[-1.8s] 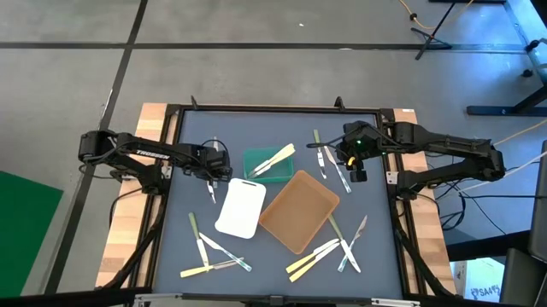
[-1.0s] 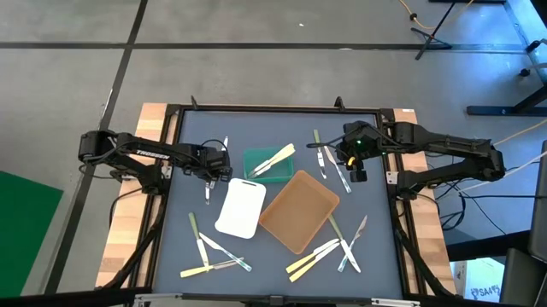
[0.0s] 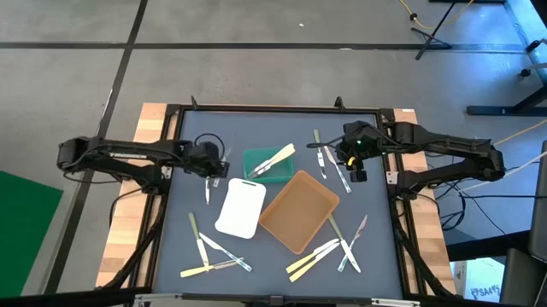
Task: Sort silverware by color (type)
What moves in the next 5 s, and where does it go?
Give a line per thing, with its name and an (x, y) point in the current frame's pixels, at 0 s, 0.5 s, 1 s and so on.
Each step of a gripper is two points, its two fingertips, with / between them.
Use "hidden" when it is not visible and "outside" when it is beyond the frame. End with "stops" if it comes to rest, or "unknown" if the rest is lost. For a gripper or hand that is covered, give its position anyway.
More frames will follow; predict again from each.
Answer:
knife with blue patterned handle: (223, 166) (238, 178) (231, 211) stops
robot's left gripper: (221, 174)/(222, 174) (231, 193)/(232, 193) (220, 225)/(222, 225) (222, 229)/(223, 229) (223, 226)/(225, 226) (225, 222)/(227, 222) (226, 222)/(227, 221) (225, 221)/(229, 221) (225, 220)/(230, 219) (226, 219)/(230, 219) (235, 196)/(238, 196)

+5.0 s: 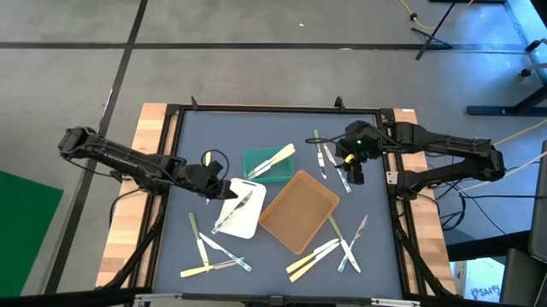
knife with blue patterned handle: (338, 169) (338, 169) (338, 169) (338, 169) (338, 169) (338, 169) (337, 170) (336, 169) (336, 164) (335, 160) (327, 150)
robot's left gripper: (235, 196)/(238, 196) (237, 184)/(240, 186) (237, 182)/(240, 184) stops
robot's right gripper: (335, 167)/(336, 157) (340, 157)/(345, 150) (338, 164)/(344, 157) (335, 171)/(341, 166) (335, 171)/(341, 165) (336, 172)/(341, 168) (338, 171)/(339, 170) (338, 171)/(338, 170) (338, 169)/(338, 169) (340, 161)/(340, 161) (334, 150)/(334, 150)

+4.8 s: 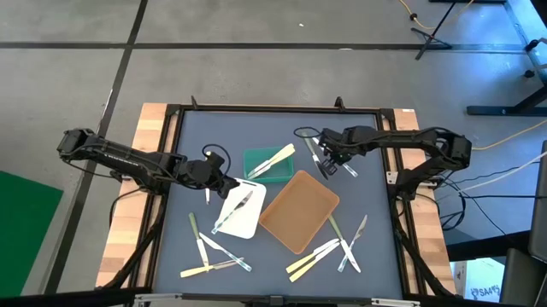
knife with blue patterned handle: (335, 157) (316, 140) (297, 122) (280, 110) (268, 118) (259, 119) (258, 117) stops
robot's left gripper: (237, 181)/(240, 184) (237, 174)/(240, 176) (239, 156)/(243, 160) (249, 150)/(252, 156) (259, 144)/(263, 152) (260, 141)/(265, 148) (259, 138)/(264, 145) (259, 135)/(264, 142) stops
robot's right gripper: (336, 157)/(336, 157) (327, 133)/(327, 133) (295, 113)/(295, 113) (281, 110)/(281, 109) (268, 121)/(268, 120) (260, 121)/(260, 120) (260, 120)/(260, 120) (256, 124)/(256, 123) stops

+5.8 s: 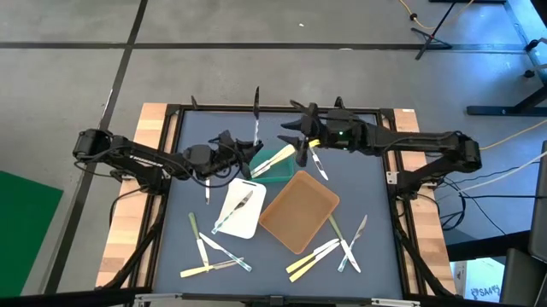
knife with blue patterned handle: (256, 118) (265, 172) (255, 211) (236, 222) (226, 215) (225, 207) (228, 204) (228, 208) (232, 210) stops
robot's left gripper: (262, 144)/(263, 145) (257, 203)/(257, 204) (232, 241)/(233, 241) (216, 246)/(217, 245) (214, 236)/(216, 236) (215, 228)/(217, 227) (216, 226)/(218, 225) (215, 227)/(218, 227) (215, 226)/(219, 226) (215, 226)/(219, 226) (218, 220)/(222, 219)
robot's right gripper: (279, 135)/(282, 126) (292, 143)/(294, 134) (306, 159)/(307, 150) stops

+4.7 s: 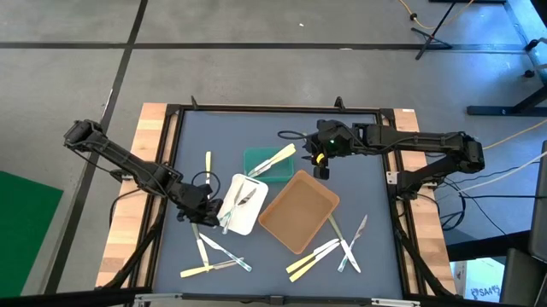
robot's left gripper: (215, 226)/(220, 225) (221, 211)/(224, 210) (226, 178)/(229, 179) (222, 154)/(227, 155) (198, 153)/(203, 153) (202, 153)/(208, 154) (205, 157)/(210, 158) (206, 160)/(212, 161) (206, 162)/(212, 163) (207, 162)/(211, 162) (209, 155)/(213, 155)
robot's right gripper: (302, 157)/(303, 148) (302, 157)/(303, 148) (302, 157)/(303, 148) (303, 157)/(304, 149) (303, 157)/(304, 149) (301, 160)/(302, 152) (300, 160)/(301, 152) (300, 161)/(301, 152) (300, 161)/(301, 152) (314, 162)/(315, 154) (335, 183)/(336, 175)

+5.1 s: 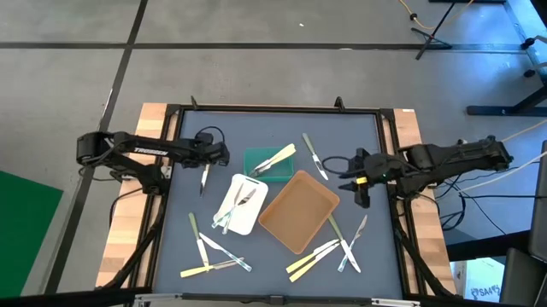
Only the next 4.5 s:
knife with yellow handle: (207, 170) (218, 145) (231, 127) (253, 142) (264, 155) (268, 161) stops
robot's left gripper: (211, 152)/(214, 152) (221, 127)/(224, 128) (235, 109)/(238, 111) (260, 128)/(262, 131) (280, 143)/(282, 146) (281, 151)/(282, 155) stops
robot's right gripper: (339, 187)/(339, 179) (343, 193)/(343, 186) (342, 193)/(343, 185) (342, 192)/(343, 184) (342, 192)/(343, 184) (342, 192)/(343, 184) (342, 192)/(343, 184) (342, 192)/(343, 184) (342, 192)/(343, 185) (347, 204)/(348, 198)

